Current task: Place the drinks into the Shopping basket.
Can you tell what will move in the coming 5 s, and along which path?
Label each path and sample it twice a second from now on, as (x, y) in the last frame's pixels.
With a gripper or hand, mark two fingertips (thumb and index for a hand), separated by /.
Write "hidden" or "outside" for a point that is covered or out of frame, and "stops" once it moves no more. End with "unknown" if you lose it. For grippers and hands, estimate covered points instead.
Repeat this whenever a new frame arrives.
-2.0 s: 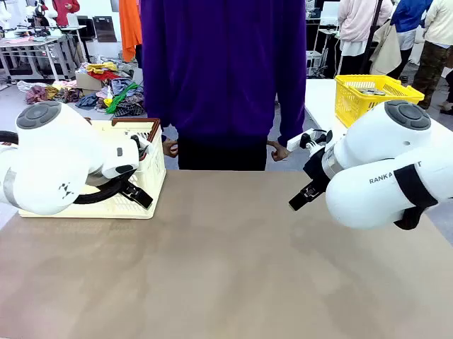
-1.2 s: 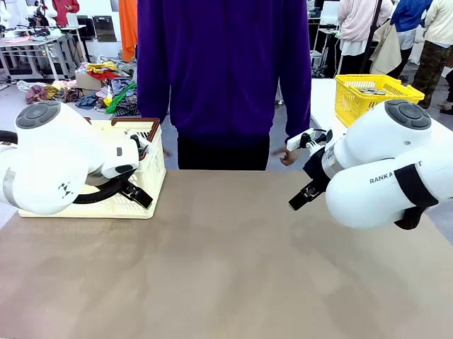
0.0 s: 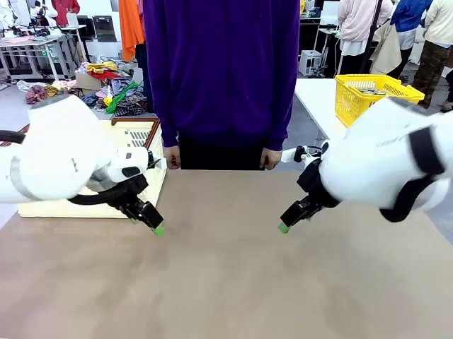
green soda can: (360, 102) (360, 102) (360, 102) (360, 102) (360, 102) (360, 102) (361, 97) (347, 94) (311, 134) (303, 176) (313, 218)
hand on the left: (179, 165)/(175, 167) (180, 165)/(176, 167) (180, 164)/(176, 165) (183, 162)/(178, 165) (199, 167)/(193, 170) (227, 167)/(223, 170) (231, 167)/(227, 170) (222, 167)/(217, 170) (199, 167)/(194, 170) (186, 163)/(181, 166) (178, 155)/(174, 158)
hand on the right: (260, 166)/(266, 167) (260, 165)/(265, 167) (260, 165)/(267, 165) (265, 162)/(271, 160) (298, 117)/(304, 122) (342, 88)/(349, 89) (356, 87)/(363, 84) (345, 91)/(354, 89) (312, 131)/(324, 137) (304, 171)/(318, 181) (312, 210)/(329, 221)
robot's left gripper: (156, 229)/(135, 216) (123, 197)/(114, 203) outside outside outside stops
robot's right gripper: (307, 213)/(284, 225) (350, 211)/(333, 202) outside outside stops

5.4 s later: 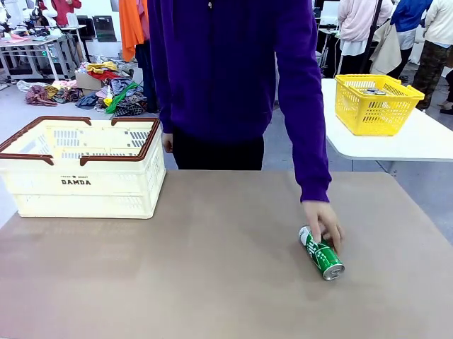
green soda can: (321, 253) (321, 253) (321, 252) (321, 252) (321, 252) (321, 252) (321, 252) (321, 252) (322, 252) (324, 251) (300, 243)
hand on the left: (172, 149)/(169, 152) (178, 155)/(175, 158) (185, 162)/(181, 164) (190, 166)/(186, 169) (192, 162)/(187, 164) (193, 161)/(189, 163) (193, 163)/(189, 166) (193, 164)/(189, 167) stops
hand on the right: (318, 242)/(338, 253) (306, 216)/(320, 224) (294, 191)/(303, 195) (284, 169)/(289, 171) (283, 163)/(288, 165) (279, 160)/(283, 162) (275, 160)/(280, 162) (276, 161)/(281, 164) (275, 163)/(280, 165) stops
robot's right gripper: outside outside (424, 174)/(419, 141) (358, 212)/(330, 210) (356, 220)/(328, 224) (350, 216)/(318, 220) (338, 241)/(307, 245) (333, 256)/(304, 258) (330, 258)/(305, 260) (322, 261)/(309, 262) (323, 259)/(310, 260)

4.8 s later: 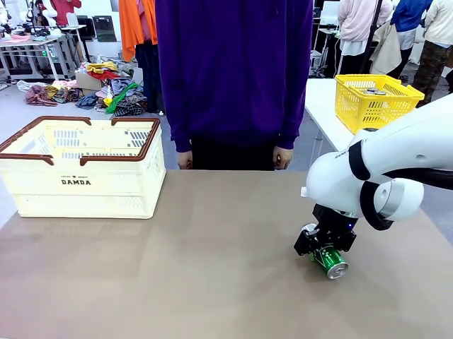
green soda can: (324, 251) (265, 230) (205, 208) (200, 218) (196, 228) (194, 233) (192, 237) (189, 237) (200, 237) stops
hand on the left: (192, 167)/(188, 169) (193, 166)/(188, 169) (193, 166)/(189, 169) outside outside outside (193, 168)/(188, 171) (193, 166)/(188, 169) (197, 166)/(193, 169) (207, 168)/(202, 172) (226, 171)/(221, 174)
hand on the right: (275, 165)/(279, 168) (275, 166)/(280, 168) (276, 166)/(280, 169) (275, 167)/(279, 169) (273, 167)/(278, 169) outside outside outside outside (279, 157)/(282, 160) (306, 119)/(313, 120)
robot's right gripper: (322, 261)/(310, 262) (308, 227)/(295, 226) (212, 216)/(197, 214) (198, 240)/(183, 238) (198, 243)/(184, 242) (200, 247)/(186, 245) (200, 246)/(181, 243) (211, 242)/(178, 237) (235, 227)/(200, 223) (298, 234)/(270, 215) (315, 238)/(290, 214)

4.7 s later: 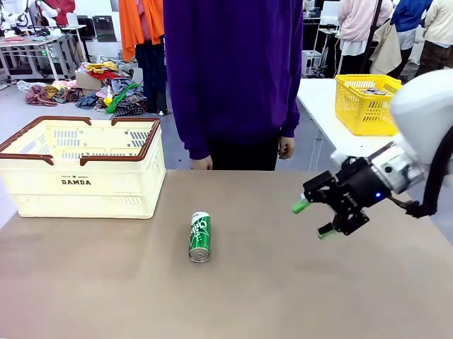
blue Pocari Sweat can: (370, 101) (370, 101) (370, 101) (370, 99) (376, 55) (380, 57) (325, 129) (270, 209) (266, 270) (266, 276) (266, 279)
hand on the left: (211, 169)/(206, 172) (236, 172)/(231, 175) (236, 169)/(232, 172) (233, 167)/(229, 170) (230, 167)/(226, 171) (216, 167)/(211, 170) (190, 166)/(186, 168) (182, 157)/(178, 160) (180, 151)/(177, 154) (181, 152)/(177, 154) (181, 155)/(178, 157)
hand on the right: (280, 154)/(284, 157) (324, 96)/(332, 96) (358, 89)/(369, 88) (365, 90)/(376, 89) (370, 53)/(378, 42) (372, 61)/(384, 48) (319, 123)/(327, 138) (264, 203)/(262, 222) (255, 263)/(251, 286) (256, 260)/(256, 289) (256, 229)/(263, 249)
robot's left gripper: outside outside outside outside outside (6, 28)/(27, 74) (170, 131)/(142, 139) (179, 179)/(152, 168) (93, 107)/(75, 115) outside outside
robot's right gripper: (314, 232)/(291, 209) (315, 234)/(290, 211) (406, 183)/(414, 137) outside stops

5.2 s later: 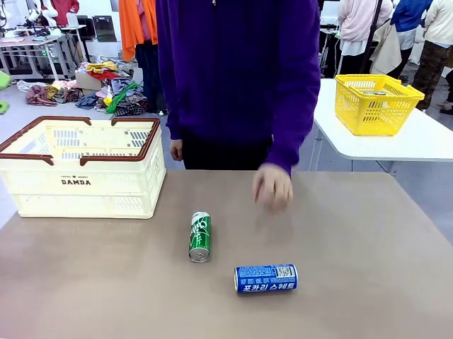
green soda can: (200, 237) (200, 237) (200, 237) (200, 237) (200, 237) (200, 237) (193, 219) (184, 197) (162, 160) (87, 65) (106, 100)
hand on the left: (181, 157)/(178, 160) (199, 167)/(194, 169) (201, 166)/(196, 169) outside outside outside outside outside outside (188, 160)/(183, 162) (187, 165)/(182, 167)
hand on the right: (256, 199)/(267, 208) (290, 162)/(294, 163) (287, 169)/(293, 172) (295, 172)/(300, 174) (281, 172)/(287, 174) (279, 166)/(283, 169) (274, 162)/(278, 165) (269, 159)/(273, 162) (265, 157)/(269, 160) (264, 160)/(268, 163) (265, 164)/(269, 166)
robot's left gripper: (6, 86)/(6, 109) (120, 144)/(98, 148) (200, 208)/(168, 197) (205, 229)/(173, 222) (217, 235)/(183, 235) (218, 245)/(185, 244) (215, 244)/(194, 243) (212, 241)/(200, 239) (176, 170)/(162, 167) (104, 77)/(91, 77) (118, 111)/(106, 110)

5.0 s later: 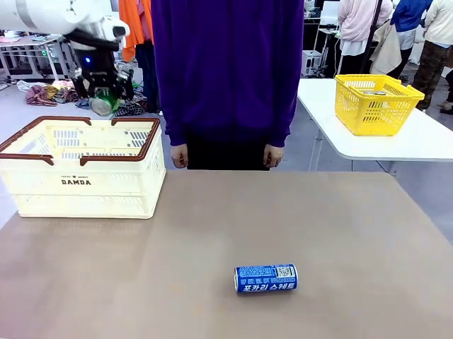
green soda can: (106, 100) (108, 114) (110, 117) (116, 140) (115, 152) (118, 155) (124, 169) (130, 183) (128, 186) (129, 186) (131, 186)
robot's left gripper: (118, 111)/(106, 110) (118, 126)/(107, 125) (120, 129)/(109, 128) (124, 152)/(113, 150) (123, 164)/(113, 162) (130, 160)/(109, 157) (135, 144)/(107, 143) (110, 101)/(80, 106) outside outside outside

